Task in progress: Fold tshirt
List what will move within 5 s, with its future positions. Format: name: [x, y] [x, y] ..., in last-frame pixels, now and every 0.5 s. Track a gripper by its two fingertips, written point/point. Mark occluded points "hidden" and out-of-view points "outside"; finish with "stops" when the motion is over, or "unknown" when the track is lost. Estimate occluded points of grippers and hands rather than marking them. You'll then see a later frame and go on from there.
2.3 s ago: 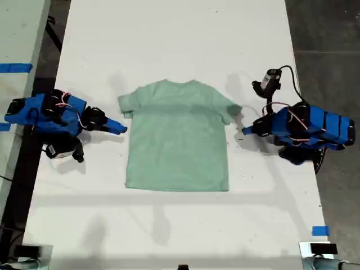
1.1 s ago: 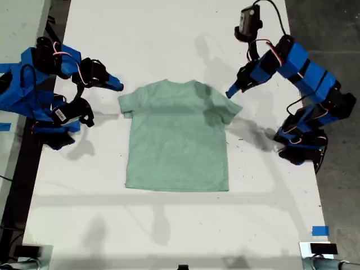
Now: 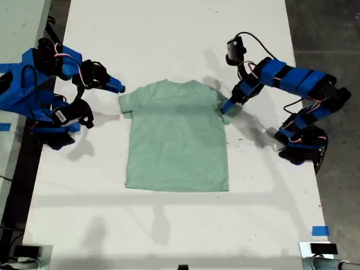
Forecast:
green t-shirt: [178, 134] [182, 133] [189, 130] [188, 131] [185, 132] [184, 133] [184, 133] [184, 133] [184, 133] [184, 133] [177, 128]
robot's left gripper: [120, 91]/[122, 90] [120, 93]/[122, 93] [120, 96]/[122, 95] [121, 98]/[123, 97] [120, 100]/[122, 100] [120, 101]/[123, 100] [123, 82]/[131, 82] [125, 80]/[140, 82] [134, 85]/[148, 89] [138, 92]/[150, 95] [139, 90]/[139, 90]
robot's right gripper: [242, 102]/[227, 109] [242, 105]/[232, 109] [244, 104]/[243, 105] [219, 94]/[218, 95] [197, 108]/[196, 108] [202, 96]/[191, 100] [208, 96]/[203, 98] [210, 98]/[206, 101] [216, 98]/[211, 100] [224, 99]/[219, 101] [225, 100]/[220, 103]

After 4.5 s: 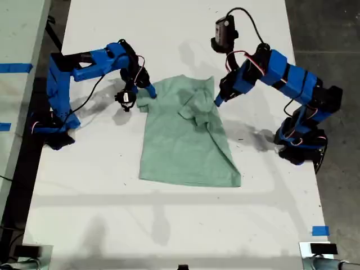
green t-shirt: [184, 133] [177, 128] [170, 121] [174, 123] [175, 124] [175, 124] [175, 124] [175, 124] [175, 124] [177, 124] [179, 123]
robot's left gripper: [138, 92]/[150, 95] [139, 90]/[139, 90] [134, 77]/[135, 78] [154, 77]/[155, 77] [170, 81]/[172, 81] [177, 80]/[191, 83] [165, 109]/[181, 112] [152, 139]/[168, 143] [140, 138]/[155, 139] stops
robot's right gripper: [224, 99]/[219, 101] [225, 100]/[220, 103] [228, 100]/[223, 103] [228, 100]/[223, 102] [228, 101]/[224, 103] [228, 101]/[223, 103] [226, 110]/[218, 115] [227, 130]/[215, 139] [232, 141]/[219, 151] [228, 147]/[216, 155] [225, 146]/[225, 146]

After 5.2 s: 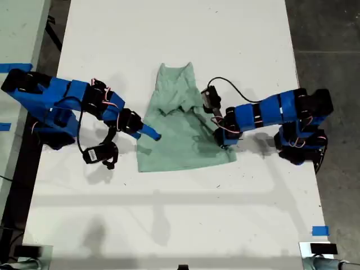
green t-shirt: [181, 123] [176, 122] [174, 122] [174, 122] [174, 122] [174, 122] [174, 122] [172, 121] [172, 121] [174, 121] [175, 120]
robot's left gripper: [141, 138]/[155, 139] [141, 138]/[155, 139] [141, 138]/[155, 139] [134, 138]/[148, 139] [124, 140]/[139, 143] [126, 139]/[141, 142] [132, 141]/[146, 144] [138, 141]/[138, 141] [140, 137]/[140, 137] [158, 145]/[159, 145] [167, 128]/[182, 131]
robot's right gripper: [226, 146]/[226, 146] [206, 143]/[206, 144] [191, 148]/[189, 149] [197, 139]/[184, 143] [203, 131]/[192, 136] [204, 131]/[194, 136] [206, 131]/[196, 135] [212, 136]/[202, 141] [214, 136]/[204, 140] [213, 138]/[204, 142] [213, 140]/[204, 144]

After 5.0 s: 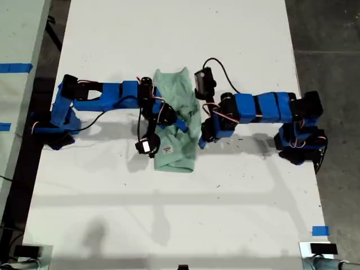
green t-shirt: [175, 120] [175, 120] [175, 120] [175, 120] [175, 120] [175, 120] [173, 120] [169, 132] [167, 131] [167, 122] [166, 119]
robot's left gripper: [167, 128]/[182, 131] [155, 126]/[171, 129] [144, 135]/[150, 135] [146, 149]/[162, 151] [147, 154]/[163, 158] [148, 154]/[162, 159] [149, 153]/[150, 153] [146, 169]/[146, 169] [148, 180]/[149, 180] [160, 126]/[161, 126] [154, 105]/[168, 103]
robot's right gripper: [213, 140]/[204, 144] [213, 139]/[204, 142] [209, 139]/[199, 142] [202, 148]/[187, 153] [196, 155]/[181, 160] [195, 157]/[181, 162] [190, 157]/[189, 157] [192, 169]/[191, 169] [192, 169]/[191, 169] [186, 120]/[185, 120] [188, 103]/[176, 105]

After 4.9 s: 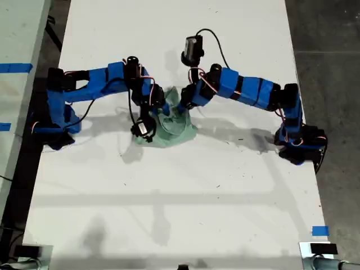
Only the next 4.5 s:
green t-shirt: [166, 119] [165, 118] [165, 118] [165, 118] [166, 117] [167, 114] stops
robot's left gripper: [159, 113]/[165, 112] [119, 71]/[134, 62] [109, 81]/[110, 80] [123, 118]/[123, 118] [122, 122]/[123, 122] [122, 122]/[122, 122] [122, 123]/[123, 123] [123, 127]/[125, 126] stops
robot's right gripper: [185, 107]/[180, 108] [216, 82]/[204, 82] [253, 101]/[250, 100] [241, 128]/[241, 128] [188, 126]/[188, 126] [173, 130]/[173, 130] [186, 87]/[186, 87] [208, 93]/[208, 93] [247, 133]/[247, 133] [243, 136]/[241, 137]

